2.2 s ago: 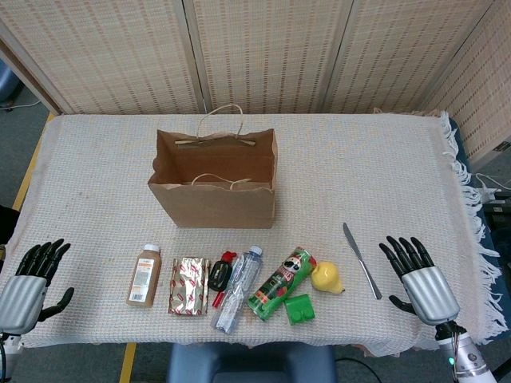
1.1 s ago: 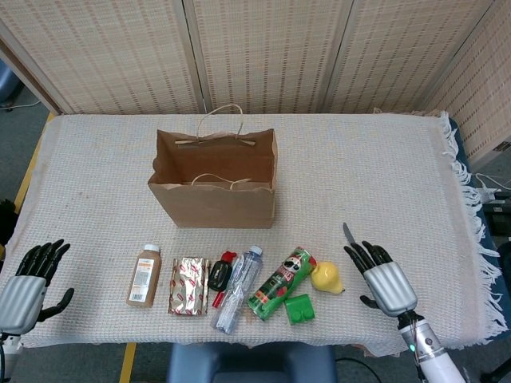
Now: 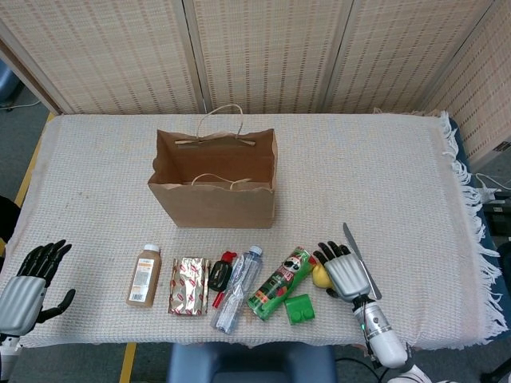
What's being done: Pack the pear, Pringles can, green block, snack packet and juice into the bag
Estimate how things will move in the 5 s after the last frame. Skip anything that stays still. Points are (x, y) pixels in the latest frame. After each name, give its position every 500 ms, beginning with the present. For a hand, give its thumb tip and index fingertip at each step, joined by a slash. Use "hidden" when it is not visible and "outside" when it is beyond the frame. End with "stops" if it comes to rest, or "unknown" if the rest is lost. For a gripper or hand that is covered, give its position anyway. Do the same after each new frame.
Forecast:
yellow pear: (327, 277) (329, 269) (317, 229) (278, 175) (236, 149) (232, 159) hidden hidden hidden hidden (256, 195)
left robot hand: (73, 290)/(71, 245) (73, 290)/(70, 245) (74, 290)/(71, 245) (76, 292)/(74, 247) (79, 297)/(78, 251) stops
right robot hand: (327, 290)/(314, 253) (329, 282)/(321, 251) (315, 244)/(310, 210) (276, 193)/(272, 152) (233, 167)/(232, 122) (230, 176)/(228, 112) (252, 188)/(248, 119) (324, 252)/(298, 196) (332, 280)/(296, 238) (315, 278)/(279, 243) (303, 281)/(276, 254)

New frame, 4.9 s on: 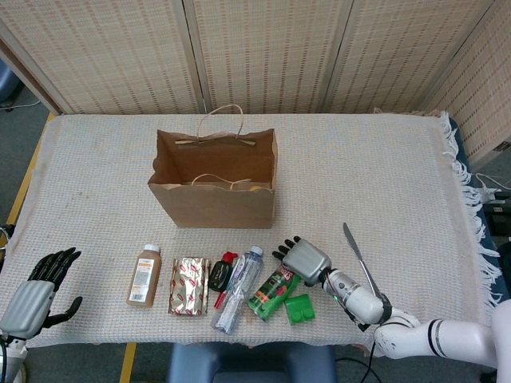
green Pringles can: (281, 282) (276, 271) (263, 246) (233, 200) (201, 169) (199, 168) hidden hidden (220, 192) stops
clear water bottle: (238, 290) (241, 288) (246, 285) stops
left robot hand: (81, 298)/(80, 252) (80, 298)/(79, 252) (80, 299)/(80, 253) (82, 300)/(82, 255) (84, 304)/(85, 259) (85, 307)/(87, 261) stops
right robot hand: (305, 283)/(273, 253) (298, 270)/(281, 242) (289, 249)/(278, 215) (262, 206)/(253, 166) (234, 180)/(230, 138) (230, 181)/(229, 137) (231, 181)/(230, 130) (231, 180)/(225, 121) (282, 236)/(266, 173) (325, 305)/(296, 251) (316, 332)/(279, 287)

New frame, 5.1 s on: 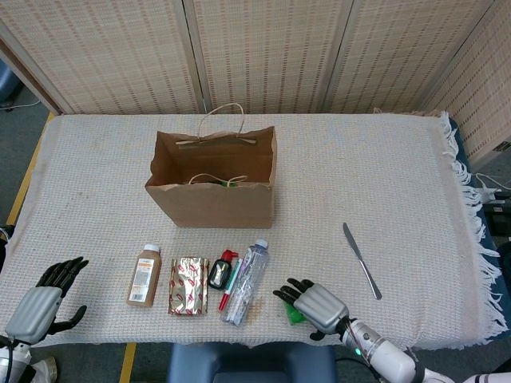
green block: (299, 309) (301, 307) (293, 270) (276, 195) (256, 152) (250, 167) (255, 183) stops
left robot hand: (85, 306)/(88, 261) (83, 306)/(85, 261) (83, 306)/(85, 260) (84, 307)/(87, 261) (85, 308)/(87, 262) (84, 308)/(87, 263) (84, 308)/(87, 262) (85, 305)/(88, 260) (97, 305)/(109, 265) (121, 314)/(148, 280) (147, 322)/(171, 286)
right robot hand: (311, 336)/(274, 292) (304, 323)/(284, 299) (293, 286)/(281, 259) (272, 210)/(267, 178) (251, 166)/(250, 131) (242, 174)/(243, 125) (278, 208)/(279, 142) (350, 273)/(349, 214) (386, 309)/(388, 255) stops

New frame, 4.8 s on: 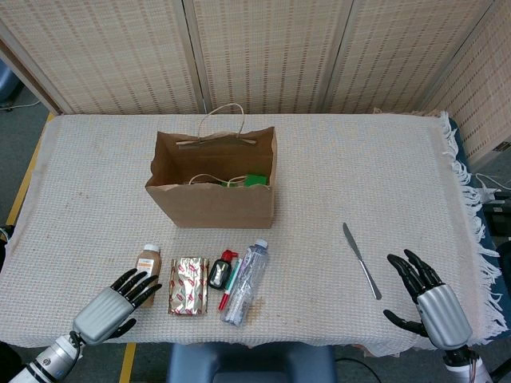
foil snack packet: (188, 286) (188, 286) (188, 286) (188, 286) (187, 282) (184, 279) (169, 270) (148, 215) (189, 173) (232, 160) (243, 178)
left robot hand: (134, 321)/(161, 285) (166, 324)/(186, 287) (186, 325)/(206, 288) (195, 318)/(211, 280) (197, 309)/(210, 279) (194, 298)/(201, 287) (177, 285)/(184, 280) (155, 233)/(162, 225) (194, 191)/(202, 183) (238, 172)/(246, 155) (242, 184)/(253, 134)

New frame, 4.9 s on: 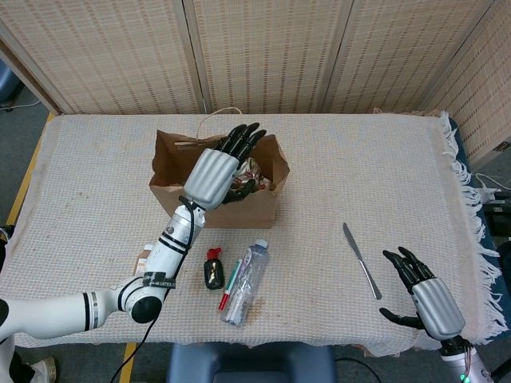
foil snack packet: (249, 176) (221, 186) (204, 191) stops
brown juice bottle: (145, 276) (145, 276) (145, 276) (145, 276) (145, 276) (145, 276) (145, 276) (143, 277) (136, 280) (134, 290) (133, 290)
left robot hand: (253, 181)/(265, 131) (198, 195)/(206, 146) (140, 221)/(149, 177) (116, 263)/(131, 243) (151, 289)/(168, 287) (163, 283)/(182, 281) (151, 275)/(173, 268) (138, 278)/(162, 271) (128, 282)/(156, 276) (125, 291)/(154, 287) (122, 291)/(152, 286)

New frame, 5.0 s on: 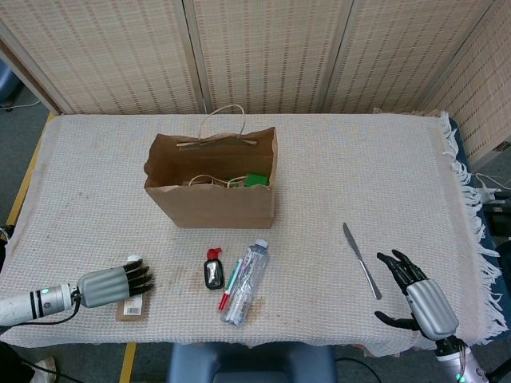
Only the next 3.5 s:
brown juice bottle: (133, 290) (111, 238) (65, 154) (128, 140) (205, 164) hidden hidden hidden
left robot hand: (122, 291)/(152, 286) (109, 244)/(129, 223) (81, 168)/(69, 120) (141, 150)/(140, 108) (205, 185)/(213, 136) (226, 186)/(233, 138) (218, 180)/(219, 129) (187, 169)/(180, 113)

